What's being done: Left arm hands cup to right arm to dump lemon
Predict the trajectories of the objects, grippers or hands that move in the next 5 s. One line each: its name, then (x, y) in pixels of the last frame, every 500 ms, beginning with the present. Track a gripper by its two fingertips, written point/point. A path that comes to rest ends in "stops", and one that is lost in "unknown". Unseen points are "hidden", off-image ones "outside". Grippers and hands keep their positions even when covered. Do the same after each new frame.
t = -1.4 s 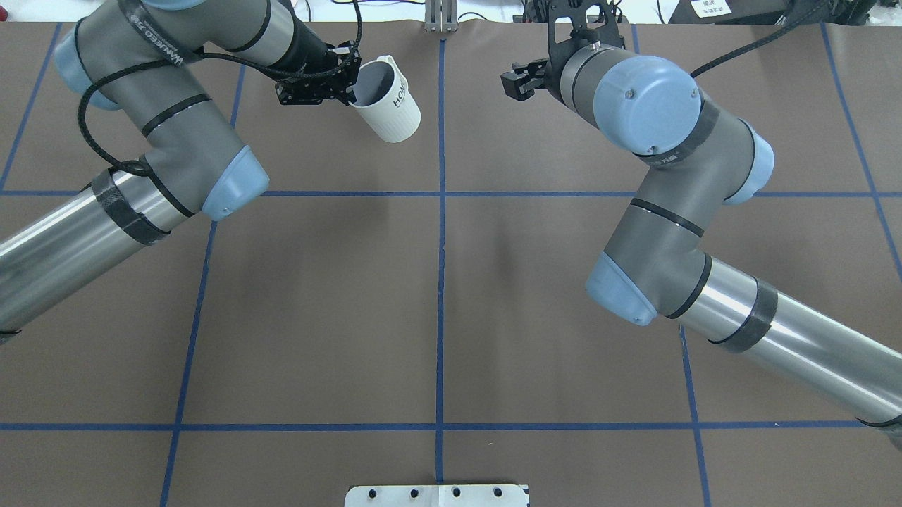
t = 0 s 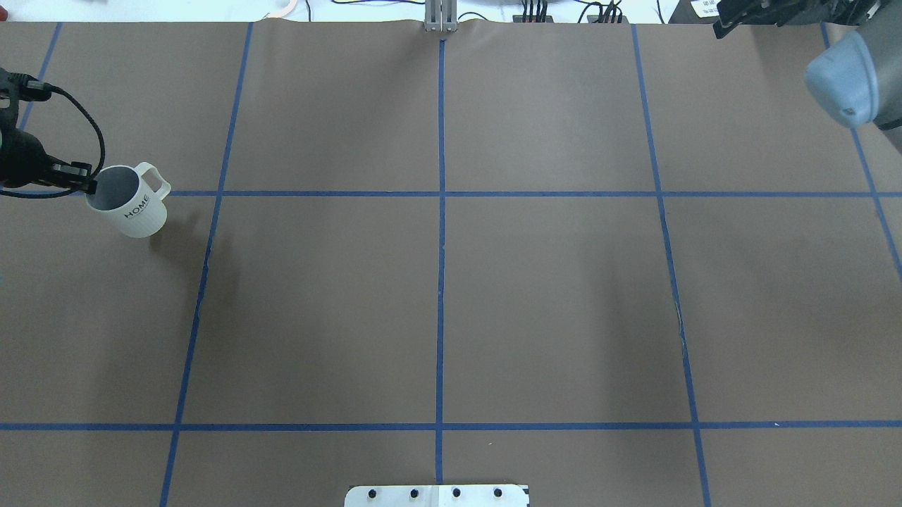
white mug: (130, 200) (93, 214) (86, 222) (79, 224) stops
robot's left gripper: (94, 186)/(97, 186) (54, 198)/(56, 198) (46, 204)/(51, 205) (19, 192)/(56, 199) outside outside outside outside outside outside outside
robot's right gripper: (718, 34)/(775, 23) (809, 31)/(865, 19) (871, 45)/outside (884, 71)/outside (897, 83)/outside outside outside outside outside outside outside

